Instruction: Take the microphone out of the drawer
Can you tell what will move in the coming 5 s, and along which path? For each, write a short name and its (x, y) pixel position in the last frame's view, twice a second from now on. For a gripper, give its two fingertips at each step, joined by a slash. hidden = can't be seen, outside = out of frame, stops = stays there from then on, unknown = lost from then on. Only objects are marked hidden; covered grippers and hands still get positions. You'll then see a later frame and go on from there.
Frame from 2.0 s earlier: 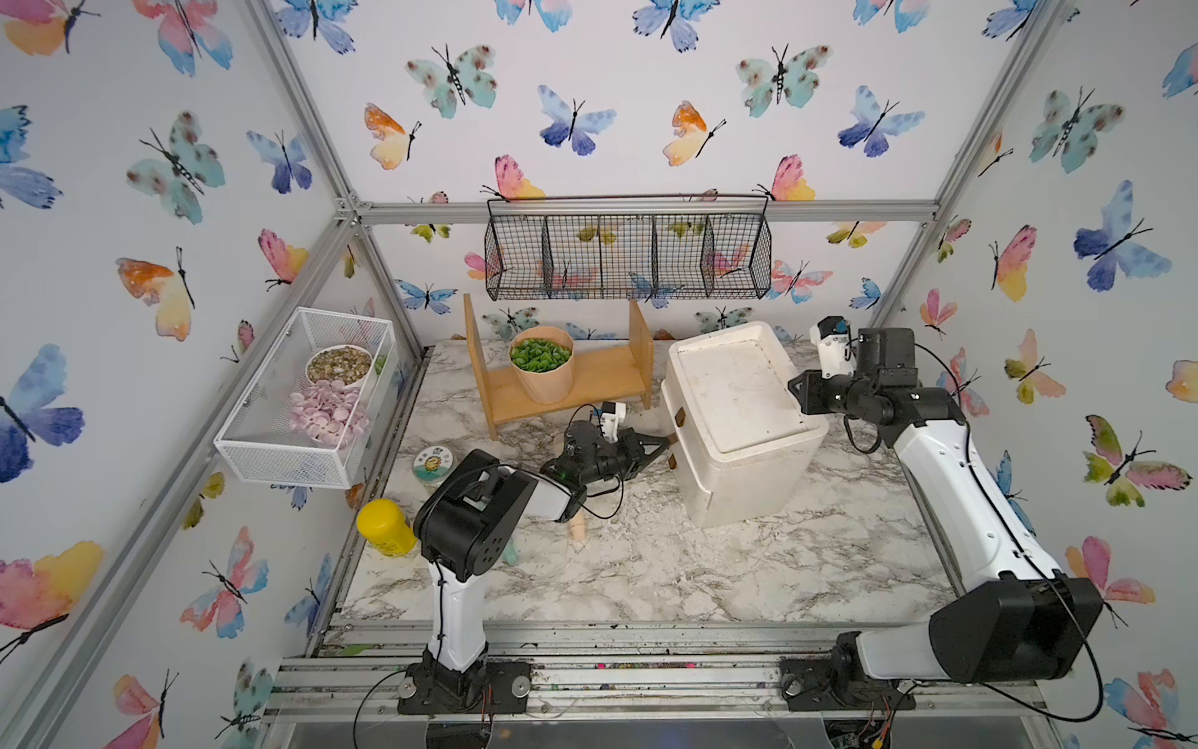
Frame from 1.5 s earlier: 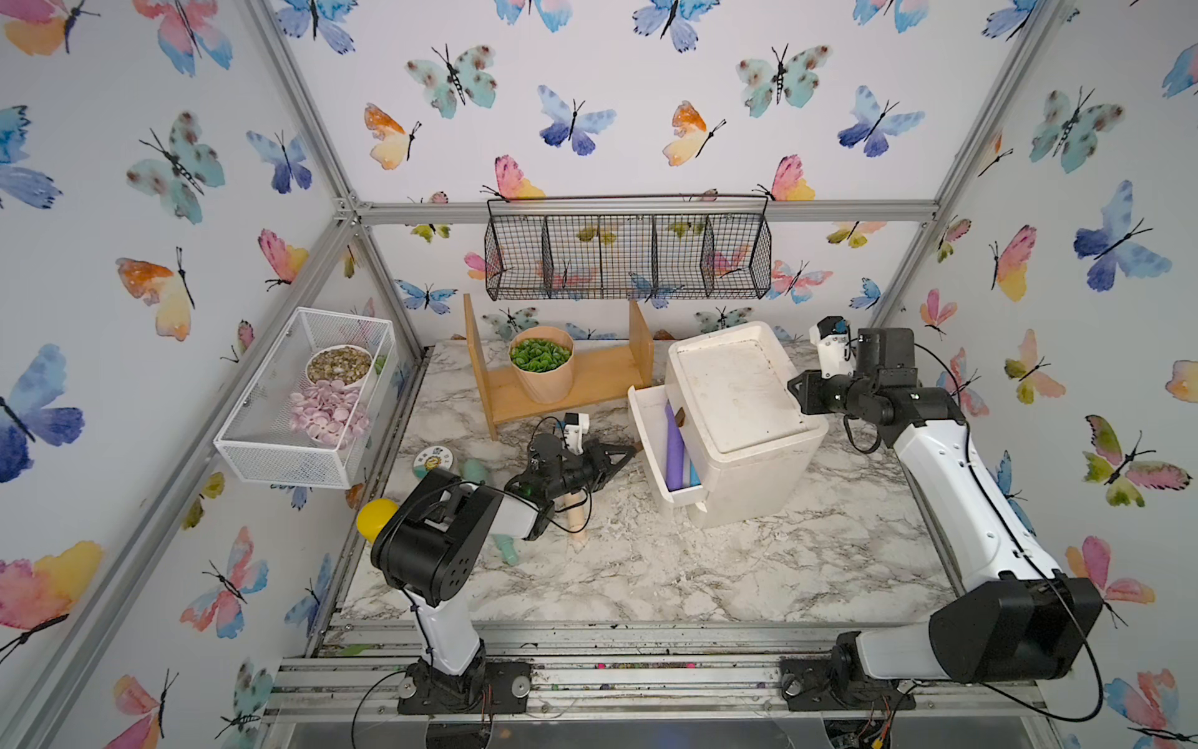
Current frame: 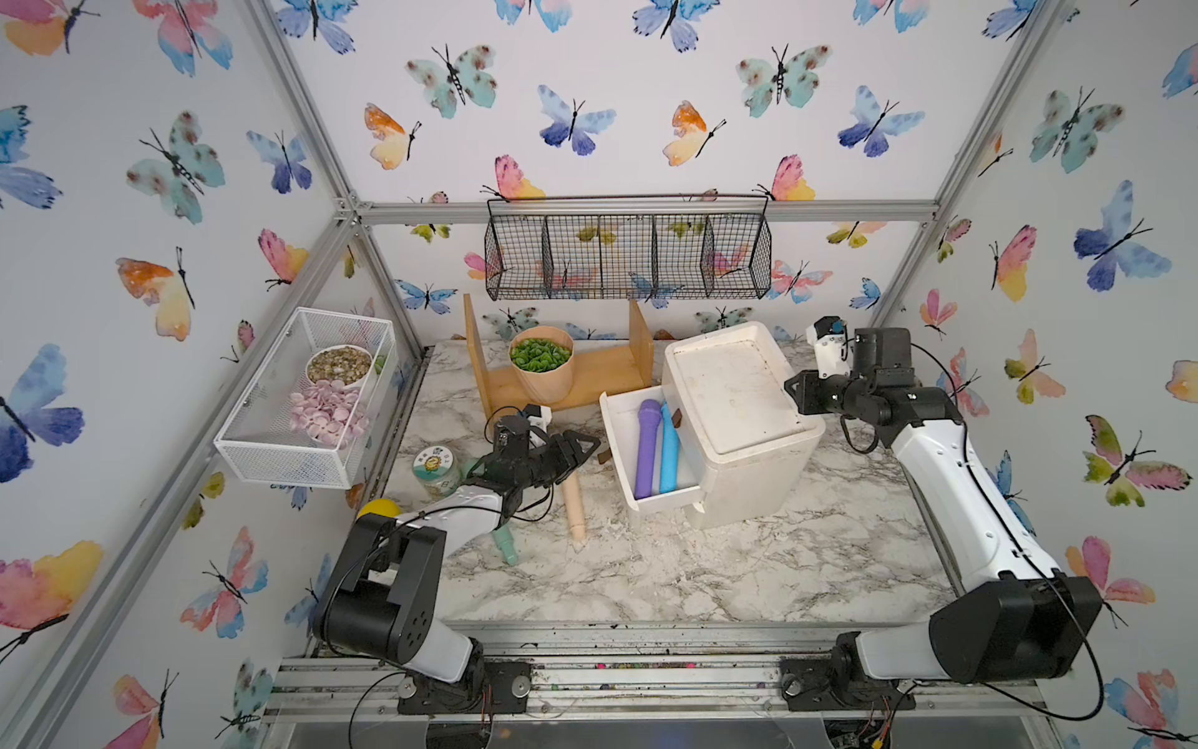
purple microphone: (646, 449) (646, 449) (646, 449) (646, 449) (646, 449) (646, 449) (646, 449) (646, 449) (646, 449) (643, 444) (633, 427)
left gripper: (599, 438)/(597, 448) (586, 427)/(582, 440) (616, 401)/(612, 418) (657, 419)/(647, 440) (661, 437)/(642, 448) (660, 446)/(638, 449) (657, 448)/(638, 449) (655, 449)/(638, 449) (655, 449)/(638, 449) (652, 444)/(635, 444) (643, 429)/(626, 430)

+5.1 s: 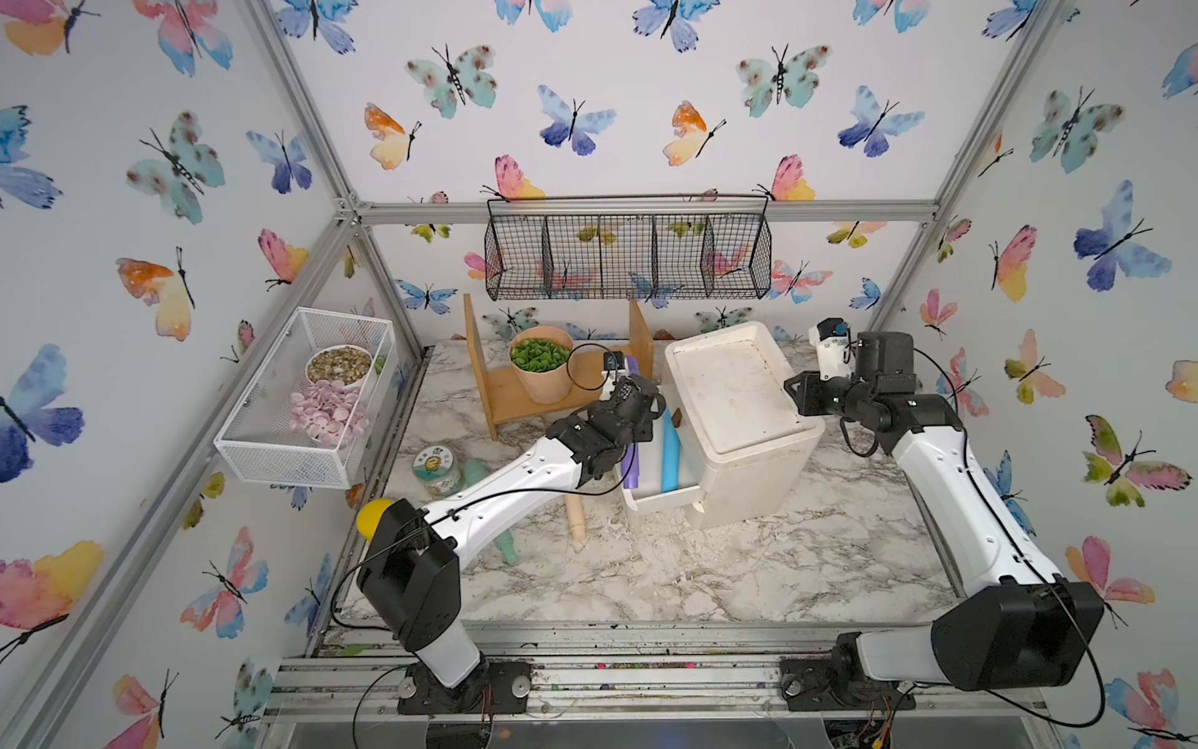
purple microphone: (631, 423) (554, 406) (510, 453) (515, 500) (522, 512) stops
left gripper: (640, 425)/(623, 427) (565, 410)/(548, 414) (520, 454)/(503, 458) (524, 500)/(507, 504) (529, 508)/(513, 512) (532, 509)/(515, 513) (540, 483)/(516, 489) (577, 441)/(555, 454) (648, 438)/(632, 452) (670, 456)/(652, 463) (676, 461)/(655, 463)

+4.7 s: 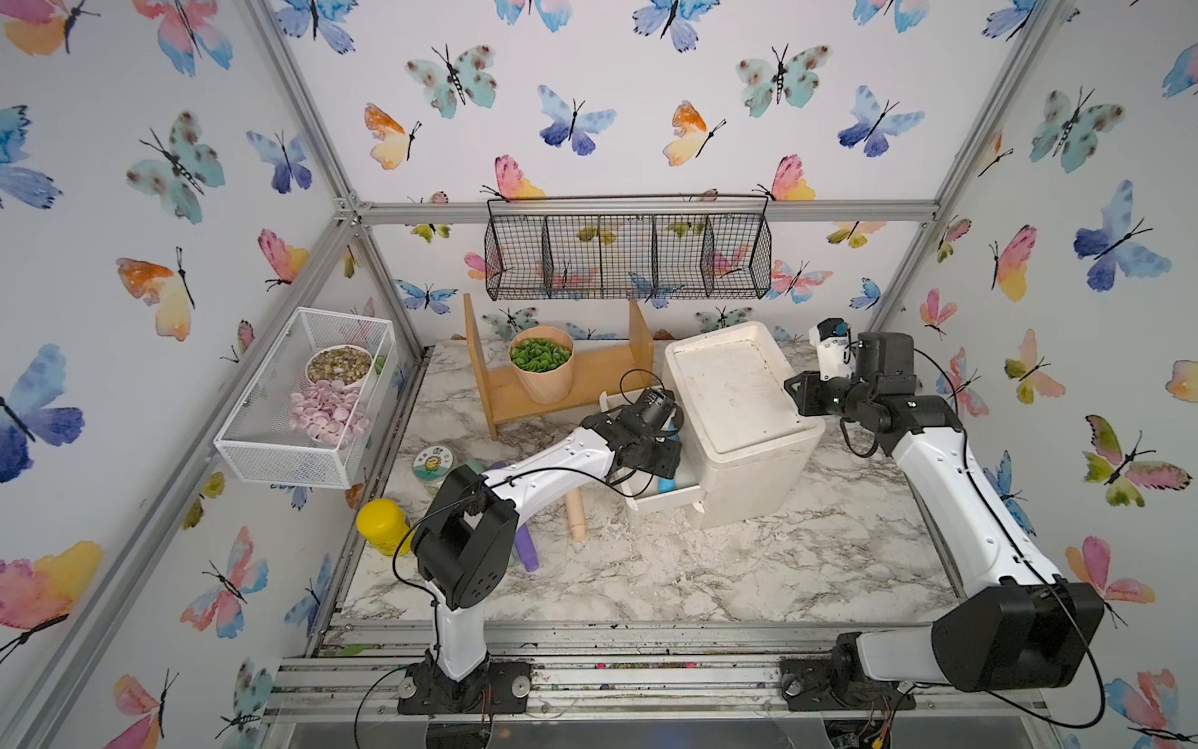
blue microphone: (670, 446) (664, 446) (661, 446) (661, 445) (661, 443) (658, 443) (649, 438) (635, 393) (574, 413) (536, 437) (535, 466)
left gripper: (678, 463)/(657, 466) (674, 459)/(652, 460) (671, 457)/(650, 457) (670, 458)/(651, 458) (670, 459)/(653, 459) (667, 460)/(651, 462) (659, 454)/(643, 456) (648, 419)/(631, 421) (588, 436)/(571, 439) (551, 457)/(535, 460) (548, 484)/(533, 487)

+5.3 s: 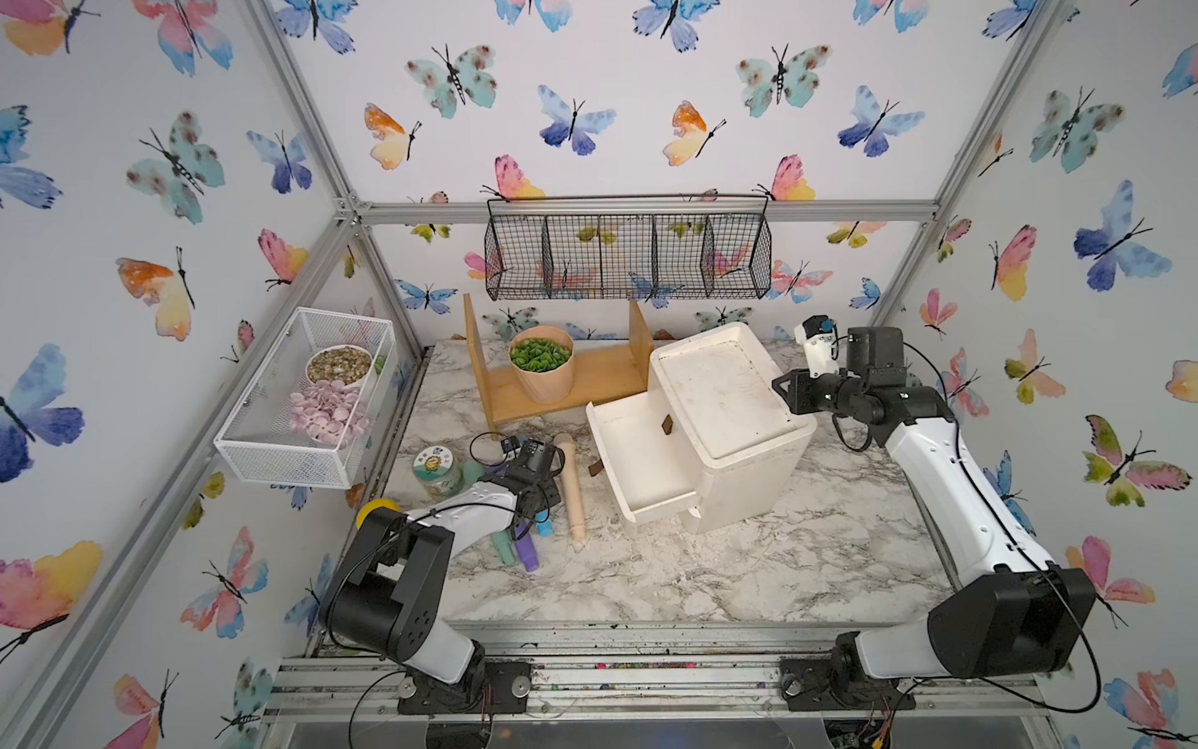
white middle drawer with brown handle: (644, 457) (644, 457) (644, 457) (644, 457) (644, 457) (650, 453) (664, 443) (666, 442) (666, 443) (674, 443) (709, 438)
left gripper: (547, 502)/(532, 506) (550, 503)/(530, 507) (554, 491)/(531, 496) (562, 474)/(545, 485) (581, 474)/(574, 487) (606, 467)/(601, 475) (628, 458)/(624, 466) (629, 453)/(626, 460) (627, 448)/(624, 455) (634, 442)/(632, 450) (673, 435)/(671, 443)

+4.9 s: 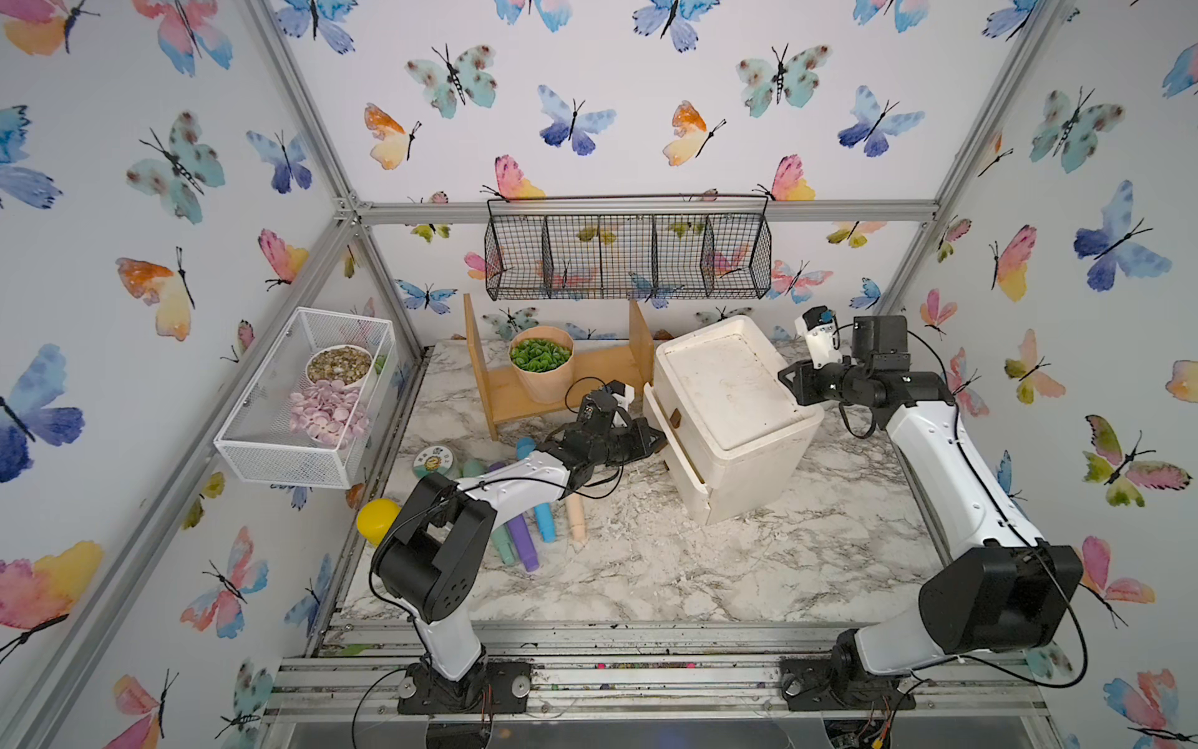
white bottom drawer with brown handle: hidden (708, 455) (708, 455) (708, 455) (708, 455) (708, 455) (708, 455) (704, 455) (695, 457) (683, 460) (671, 463)
left gripper: (665, 436)/(663, 444) (666, 439)/(664, 447) (648, 446)/(644, 455) (648, 457)/(644, 469) (664, 463)/(659, 482) (669, 460)/(664, 480) (672, 455)/(669, 469) (672, 456)/(670, 462) (662, 460)/(660, 464) (649, 464)/(647, 468) (637, 467)/(635, 471)

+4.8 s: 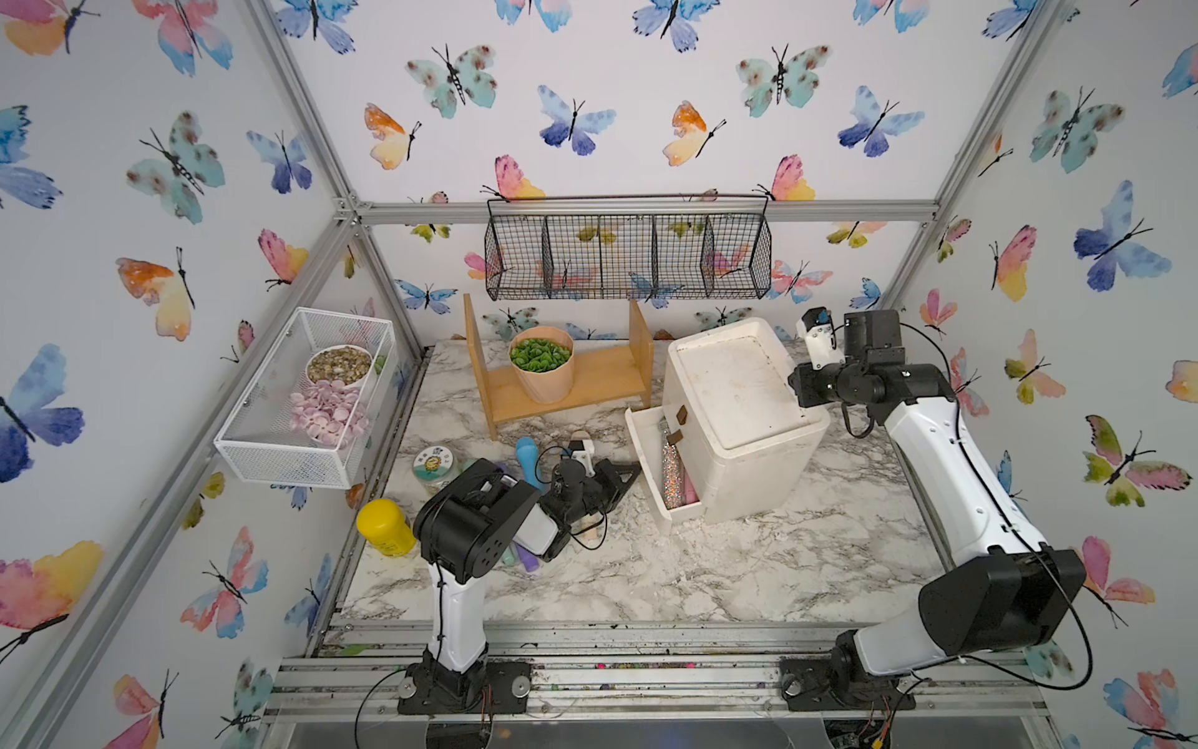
left gripper: (640, 466)/(638, 470) (629, 468)/(627, 472) (623, 467)/(619, 475) (623, 444)/(618, 459) (659, 431)/(651, 449) (668, 447)/(650, 458) (667, 463)/(646, 468) (666, 468)/(646, 470) (665, 470)/(648, 470) stops

